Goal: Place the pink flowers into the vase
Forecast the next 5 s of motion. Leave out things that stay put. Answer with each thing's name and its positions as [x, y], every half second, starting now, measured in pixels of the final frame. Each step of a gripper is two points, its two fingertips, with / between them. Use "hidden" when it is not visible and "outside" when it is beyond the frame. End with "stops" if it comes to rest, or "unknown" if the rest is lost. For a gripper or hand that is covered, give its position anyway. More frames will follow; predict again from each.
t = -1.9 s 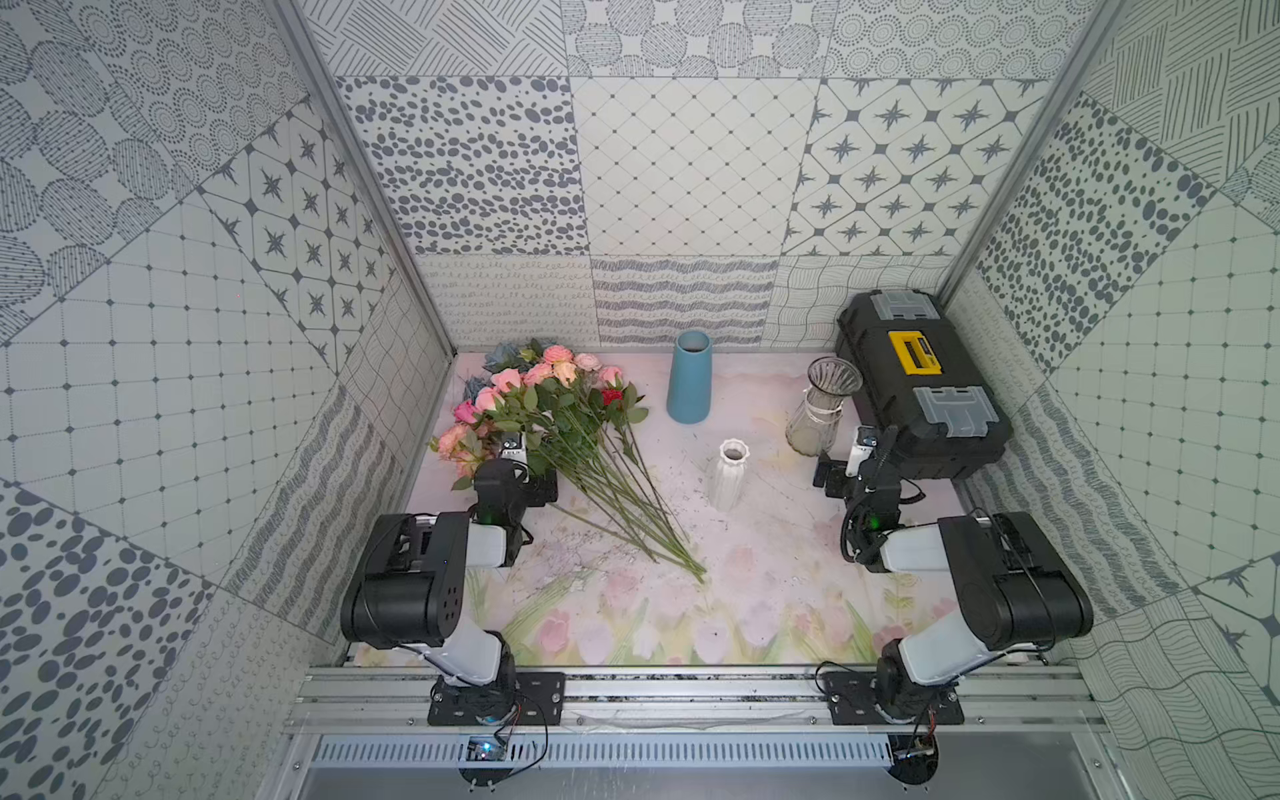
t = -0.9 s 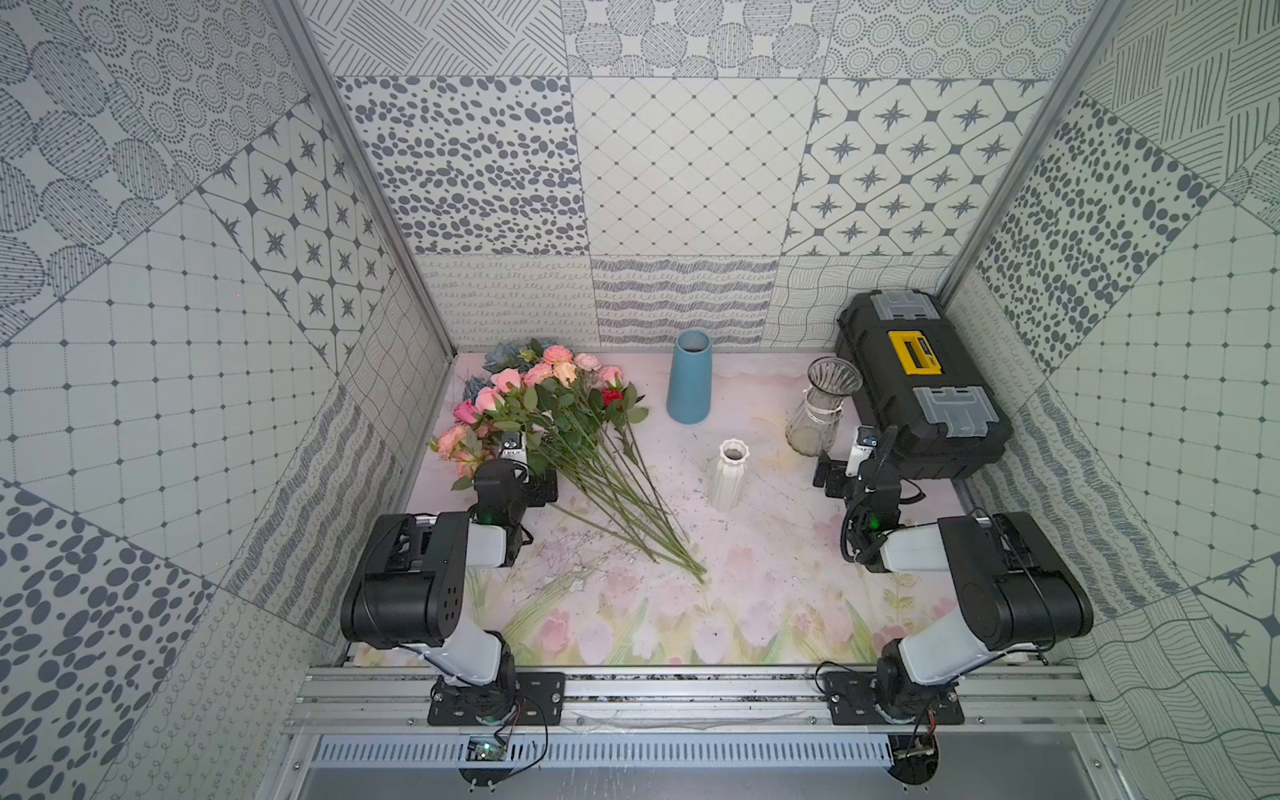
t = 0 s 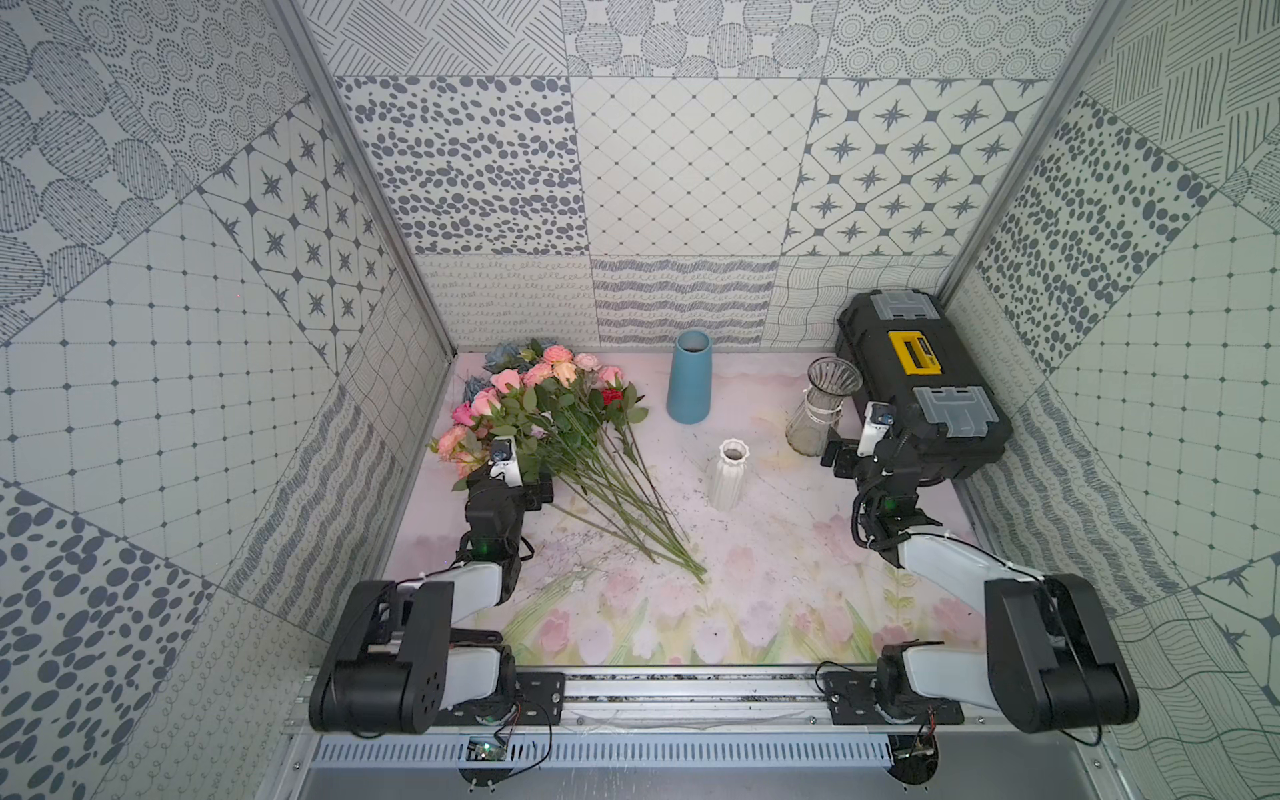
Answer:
pink rose with long stem: [558, 462] [558, 462] [558, 462] [558, 462] [558, 462] [558, 462] [558, 462] [552, 454] [558, 433] [594, 410] [630, 388]
robot's left gripper: [493, 463]/[542, 460] [447, 415]/[500, 395] [458, 426]/[497, 387] [488, 443]/[531, 408] [520, 473]/[543, 453] [532, 475]/[544, 462] [543, 465]/[549, 457] [542, 457]/[543, 457] [528, 421]/[528, 420] [571, 392]/[572, 392] [637, 380]/[637, 380]
robot's right gripper: [832, 430]/[882, 436] [815, 402]/[867, 410] [833, 401]/[884, 414] [800, 414]/[849, 424] [785, 427]/[832, 432] [788, 429]/[836, 435] [787, 431]/[833, 436] [788, 430]/[836, 436] [779, 423]/[828, 426] [712, 424]/[752, 415] [661, 423]/[676, 418]

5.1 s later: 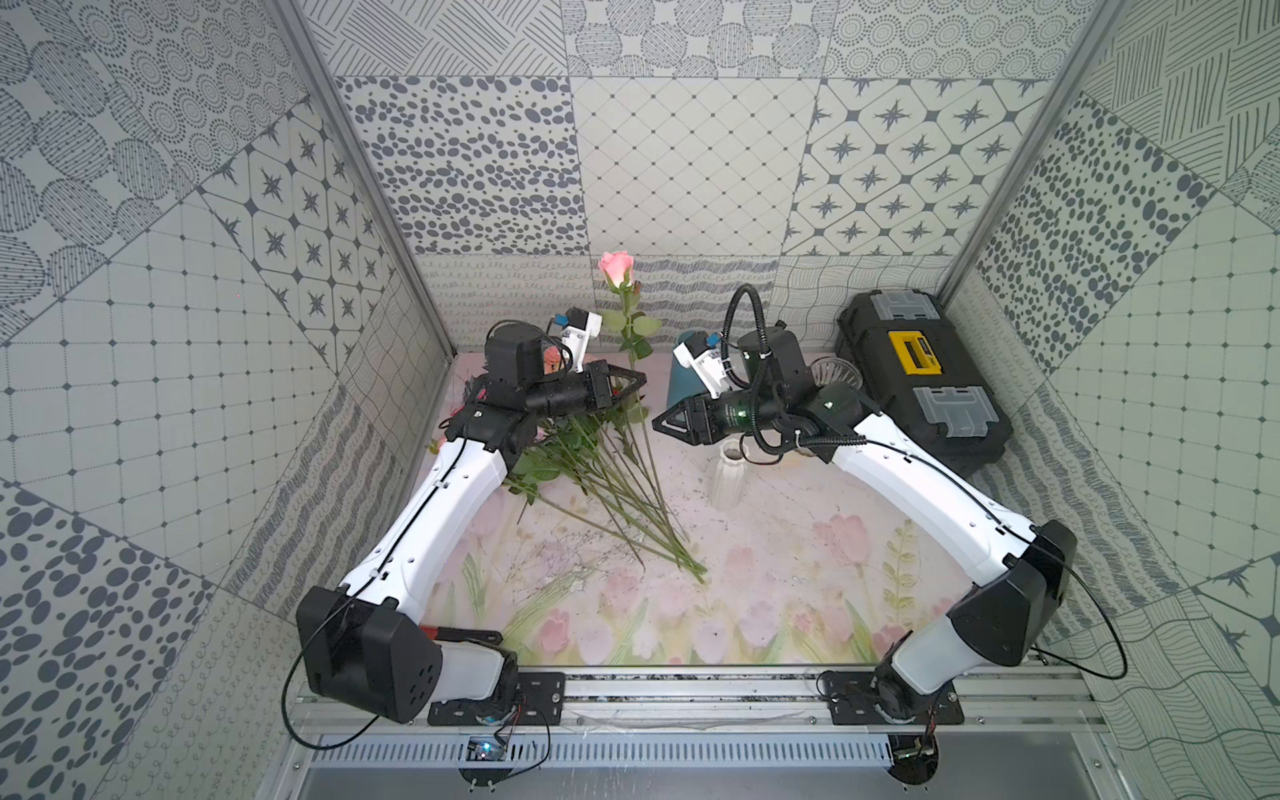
pink rose with long stem: [636, 390] [652, 402] [657, 399] [673, 374] [689, 349] [706, 313] [727, 261] [748, 209] [750, 211] [738, 249] [727, 271]
robot's left gripper: [644, 379]/[644, 379] [660, 379]/[660, 379] [663, 383]/[663, 383] [646, 383]/[666, 381] [570, 410]/[607, 401] [537, 430]/[579, 418] [524, 435]/[567, 423] stops
robot's right gripper: [653, 425]/[665, 420] [644, 422]/[652, 419] [645, 415]/[646, 414] [652, 410]/[653, 409] [675, 382]/[677, 382] [685, 332]/[686, 332] [711, 269]/[713, 269] [727, 213]/[729, 213] [722, 228]/[724, 228] [715, 267]/[716, 267] [709, 294]/[711, 295]

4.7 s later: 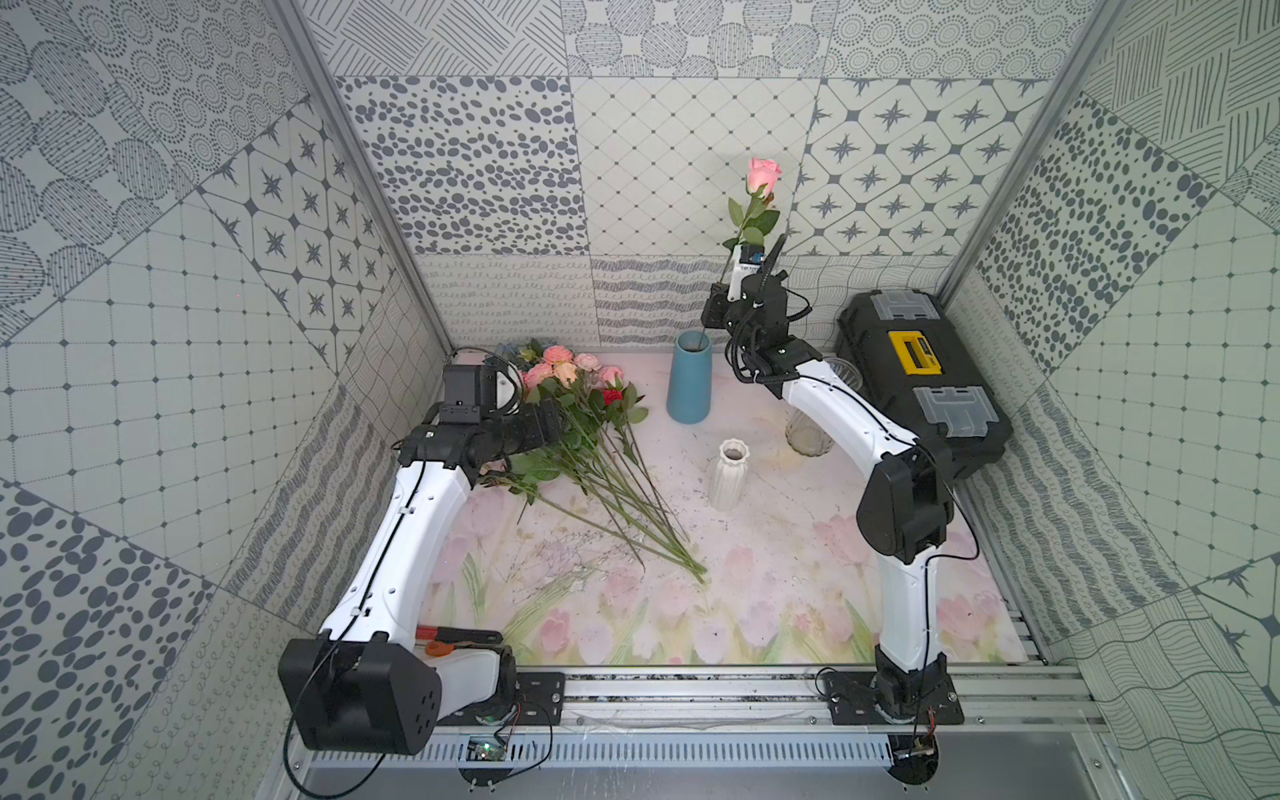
pink rose with long stem: [734, 264] [723, 276] [712, 287] stops
pink rose with long stem: [570, 452] [570, 452] [570, 452] [570, 452] [570, 452] [570, 452] [570, 452] [570, 452] [565, 447] [558, 417] [586, 418]
robot's left gripper: [523, 432]/[564, 418] [523, 433]/[565, 418] [519, 433]/[562, 418] [508, 433]/[549, 417] [523, 438]/[551, 424] [546, 454]/[560, 444] [552, 449]/[562, 442] [558, 443]/[564, 438] [560, 436]/[561, 436] [549, 404]/[549, 403] [587, 389]/[588, 388]
robot's right gripper: [713, 285]/[715, 285] [705, 306]/[707, 307] [694, 326]/[716, 328] [697, 336]/[725, 337] [716, 392]/[745, 392] [723, 424]/[752, 422] [724, 427]/[754, 425] [728, 430]/[757, 428] [729, 432]/[759, 430] [729, 433]/[759, 430] [701, 422]/[726, 416]

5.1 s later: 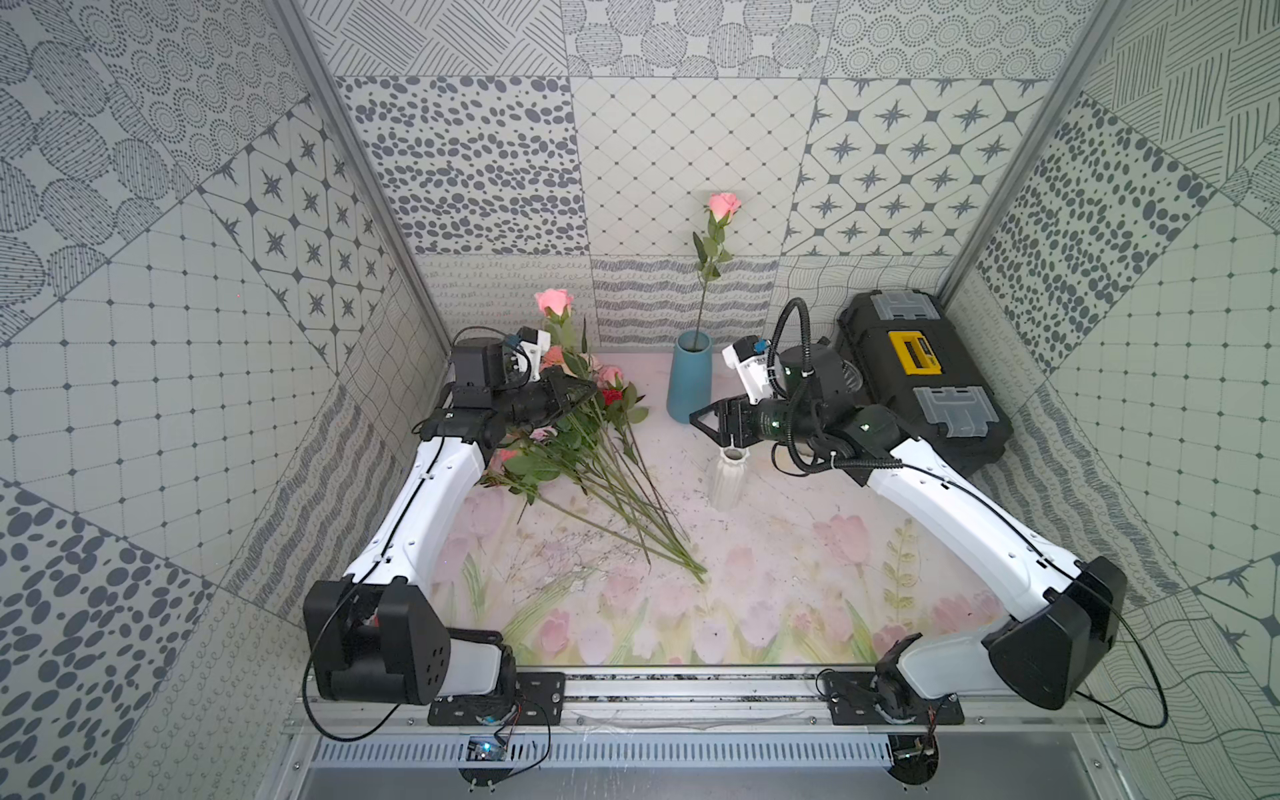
pink rose with long stem: [594, 420] [607, 421] [619, 422] [622, 422] [629, 414] [637, 404] [646, 394] [664, 366] [685, 286] [712, 208] [713, 195]
robot's left gripper: [595, 387]/[595, 387] [620, 382]/[620, 382] [626, 386]/[626, 386] [628, 388]/[628, 387] [627, 388]/[628, 387] [619, 383]/[627, 377] [562, 412]/[587, 403] [522, 430]/[552, 421] stops
robot's right gripper: [690, 419]/[713, 413] [637, 418]/[649, 413] [625, 410]/[632, 407] [617, 408]/[621, 407] [616, 409]/[617, 409] [623, 405]/[624, 405] [642, 396]/[643, 396] [658, 372]/[659, 372] [666, 319]/[668, 319] [701, 222]/[703, 221] [698, 218]/[700, 217]

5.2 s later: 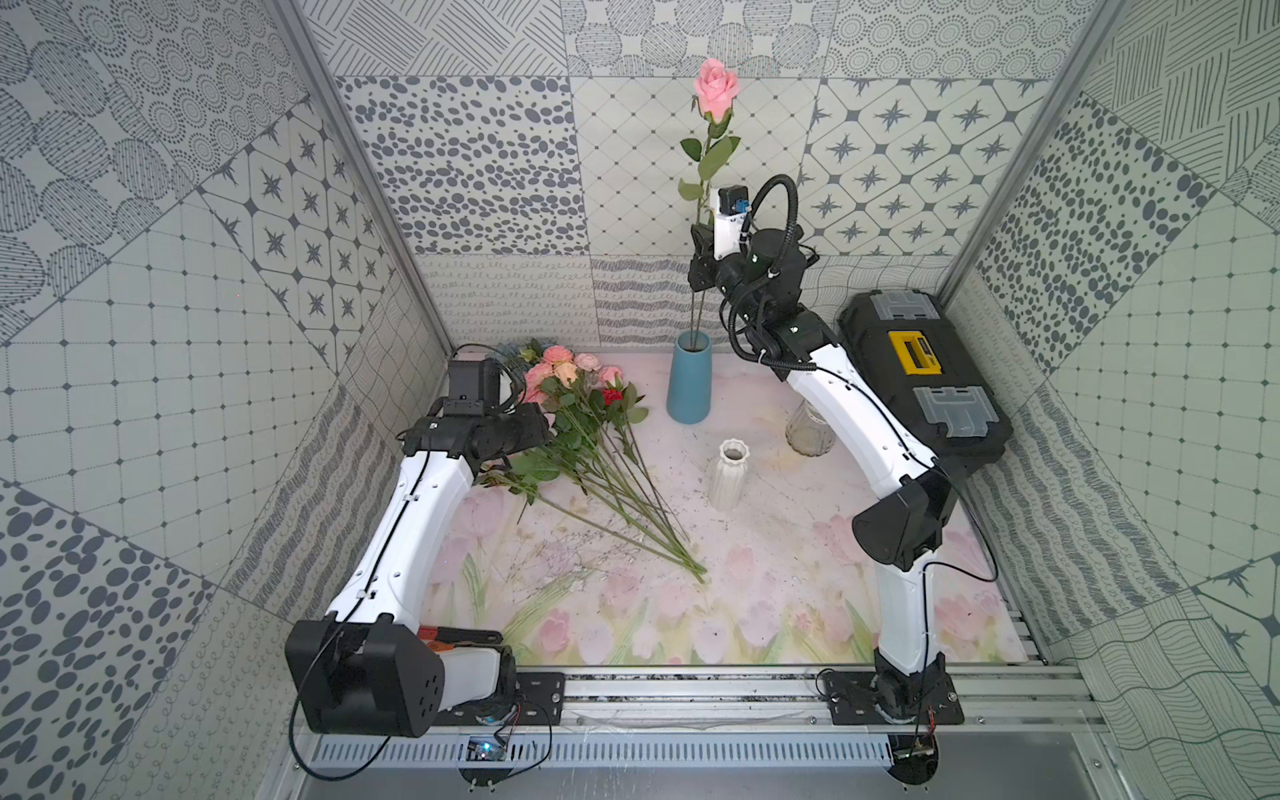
pink rose with long stem: [706, 206] [684, 252] [675, 286] [676, 295] [666, 300] stops
robot's left gripper: [517, 433]/[546, 424] [516, 434]/[545, 425] [515, 436]/[545, 426] [506, 437]/[544, 424] [495, 438]/[537, 423] [500, 441]/[537, 426] [540, 437]/[564, 426] [571, 439]/[581, 433] [576, 430]/[581, 426] stops
robot's right gripper: [692, 226]/[694, 226] [680, 268]/[682, 267] [673, 299]/[675, 298] [673, 306]/[677, 304] [669, 326]/[689, 319] [689, 316]/[715, 309] [723, 398]/[743, 393] [721, 408]/[740, 404] stops

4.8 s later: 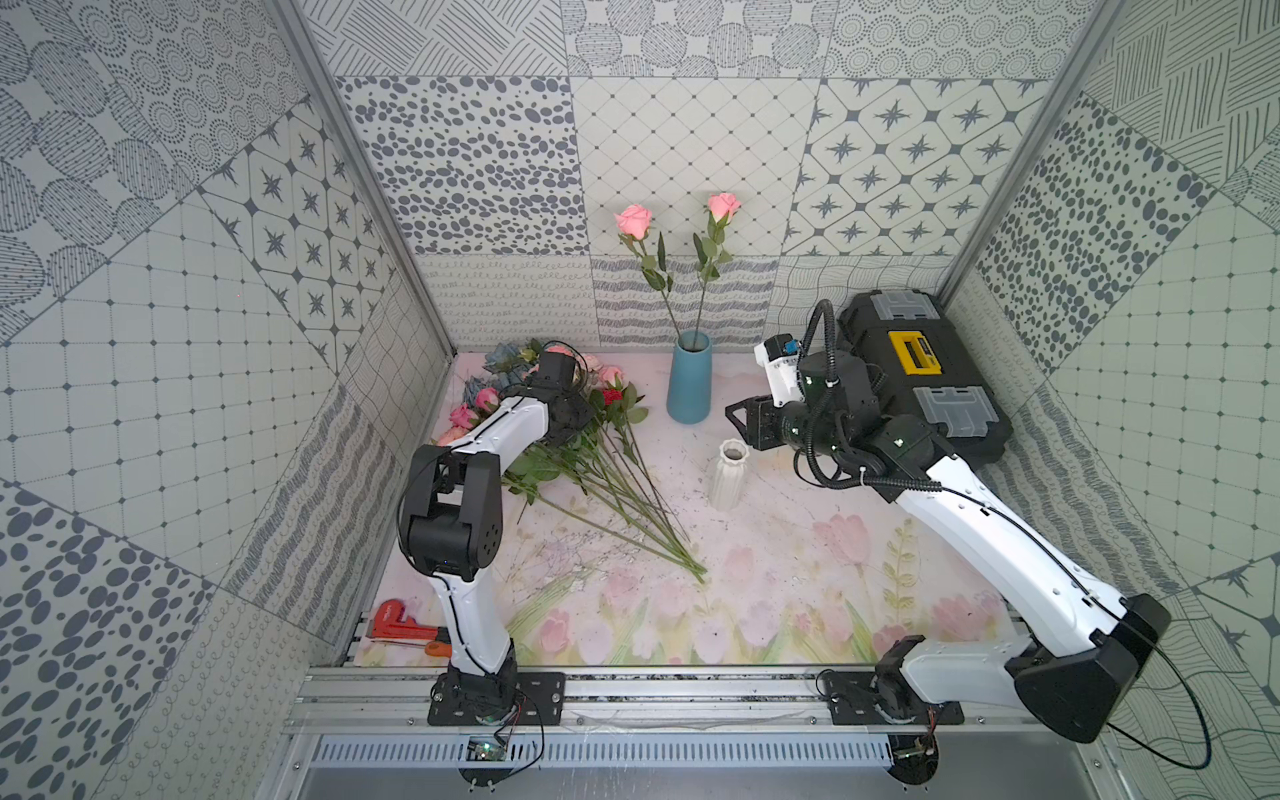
pink two-bloom flower stem: [598, 434] [598, 431] [591, 425] [577, 416] [564, 402] [565, 399] [585, 421] [594, 418] [602, 414] stops
robot's left gripper: [578, 427]/[584, 422] [582, 426]/[583, 425] [573, 408]/[573, 408] [555, 402]/[555, 401] [548, 375]/[548, 374] [553, 366]/[553, 365] [575, 384]/[575, 384] [589, 376]/[590, 376] stops
robot's right gripper: [726, 411]/[746, 407] [726, 413]/[746, 409] [725, 412]/[745, 408] [723, 412]/[742, 408] [718, 413]/[737, 408] [715, 411]/[733, 406] [685, 410]/[702, 404] [628, 415]/[639, 408] [603, 408]/[612, 403] [595, 414]/[604, 410] [593, 421]/[600, 418]

